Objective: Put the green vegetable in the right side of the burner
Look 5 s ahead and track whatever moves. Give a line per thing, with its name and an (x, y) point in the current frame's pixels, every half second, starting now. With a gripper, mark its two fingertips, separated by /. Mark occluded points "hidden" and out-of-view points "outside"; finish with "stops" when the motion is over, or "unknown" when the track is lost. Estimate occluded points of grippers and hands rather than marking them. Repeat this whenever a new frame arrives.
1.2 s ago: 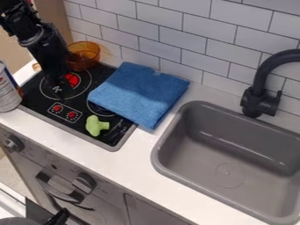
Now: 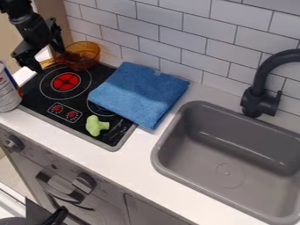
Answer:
green toy broccoli: (97, 125) (97, 125) (97, 125) (97, 125) (97, 125) (98, 125) (98, 125) (100, 126) (94, 109) (77, 77) (60, 56)
black robot gripper: (39, 71)/(63, 52) (39, 71)/(65, 55) (46, 81)/(75, 63) (61, 96)/(93, 78) (74, 113)/(111, 100) (85, 128)/(115, 113) (88, 137)/(116, 121) (91, 139)/(116, 125) (87, 120)/(107, 106) (72, 90)/(87, 75) (57, 69)/(67, 57)

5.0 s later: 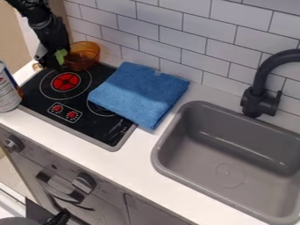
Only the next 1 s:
green toy broccoli: (60, 56) (63, 71) (66, 77)
black robot gripper: (57, 69)/(67, 57) (59, 82)/(71, 69) (62, 86)/(75, 70)

